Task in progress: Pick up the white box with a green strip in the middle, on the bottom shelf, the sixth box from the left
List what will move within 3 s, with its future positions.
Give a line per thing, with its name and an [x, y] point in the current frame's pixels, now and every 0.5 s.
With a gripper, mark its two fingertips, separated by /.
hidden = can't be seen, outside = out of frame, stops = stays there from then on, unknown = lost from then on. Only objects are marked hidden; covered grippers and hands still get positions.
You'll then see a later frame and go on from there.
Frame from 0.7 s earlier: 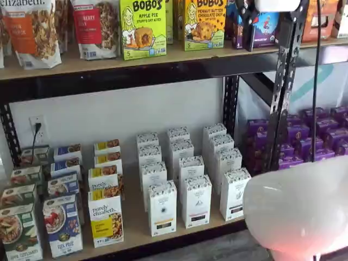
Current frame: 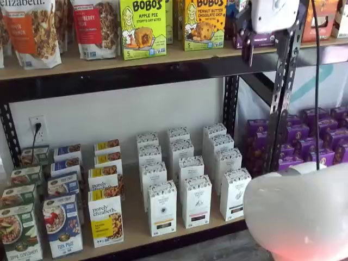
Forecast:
white robot gripper with black fingers: [250, 66]/[281, 62] [244, 104]/[274, 100] [244, 134]/[272, 130] [244, 163]/[270, 160] [244, 184]/[268, 181] [243, 190]/[265, 187] [243, 191]/[263, 188]

